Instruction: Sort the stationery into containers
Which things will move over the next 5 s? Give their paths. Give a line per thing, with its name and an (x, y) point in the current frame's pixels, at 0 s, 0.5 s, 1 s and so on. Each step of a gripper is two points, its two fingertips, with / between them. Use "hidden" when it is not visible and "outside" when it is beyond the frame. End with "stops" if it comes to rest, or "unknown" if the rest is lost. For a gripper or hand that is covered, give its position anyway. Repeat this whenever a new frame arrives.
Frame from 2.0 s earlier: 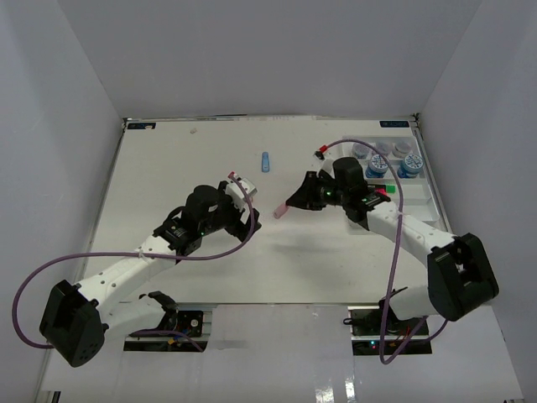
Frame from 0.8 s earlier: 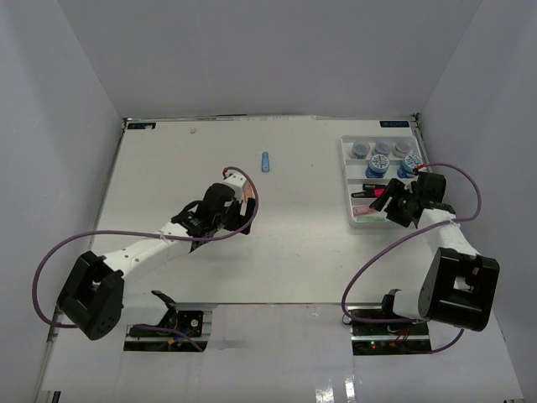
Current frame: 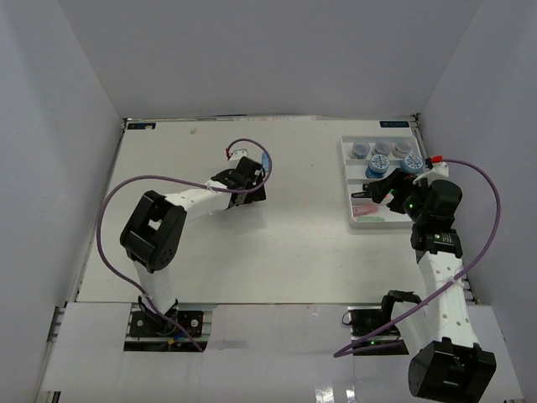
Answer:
orange highlighter: hidden (248, 193) (248, 199) (260, 192) (261, 206) (262, 208) (263, 208) (315, 198) (374, 202) (374, 215) (375, 214)
robot's left gripper: (232, 198)/(257, 194) (235, 195)/(252, 193) (244, 199)/(251, 199) (254, 195)/(261, 199) (257, 205)/(262, 212) (257, 206)/(262, 213) (255, 204)/(264, 217) (244, 196)/(264, 215) (238, 198)/(261, 212) (235, 200)/(260, 207) (247, 177)/(272, 176)
robot's right gripper: (370, 183)/(392, 190) (363, 184)/(385, 187) (356, 186)/(377, 187) (308, 200)/(323, 196) (268, 196)/(284, 193) (259, 200)/(269, 198) (261, 201)/(264, 200) (323, 190)/(325, 190) (377, 197)/(380, 198) (377, 199)/(392, 208) (389, 174)/(413, 184)

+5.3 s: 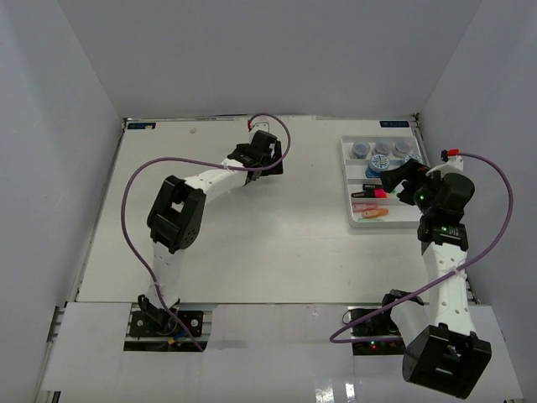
blue highlighter: hidden hidden hidden hidden (271, 191) (267, 202) (267, 207) (271, 207) (347, 195) (367, 201) (381, 208)
robot's left gripper: (250, 168)/(275, 167) (250, 163)/(270, 163) (258, 164)/(265, 165) (259, 187)/(265, 189) (263, 198)/(268, 205) (263, 205)/(267, 213) (263, 206)/(268, 213) (259, 200)/(271, 221) (244, 191)/(265, 210) (232, 188)/(256, 202) (230, 188)/(255, 202)
robot's right gripper: (382, 172)/(403, 181) (374, 174)/(394, 181) (369, 179)/(388, 184) (334, 184)/(352, 184) (284, 192)/(300, 189) (266, 202)/(281, 198) (266, 203)/(271, 202) (272, 201)/(274, 200) (353, 189)/(356, 189) (381, 201)/(384, 202) (386, 204)/(397, 209)

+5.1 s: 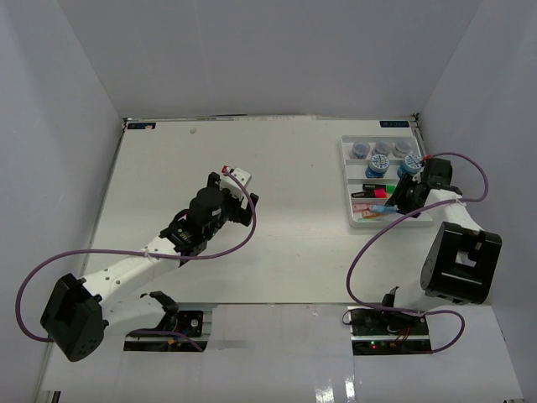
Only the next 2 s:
robot's left gripper: (230, 188)/(255, 202) (228, 186)/(254, 199) (188, 167)/(220, 167) (149, 194)/(181, 192) (155, 211)/(186, 211)
robot's right gripper: (387, 204)/(398, 210) (406, 167)/(433, 180) (416, 166)/(455, 168) (412, 213)/(451, 210) (402, 218)/(439, 217)

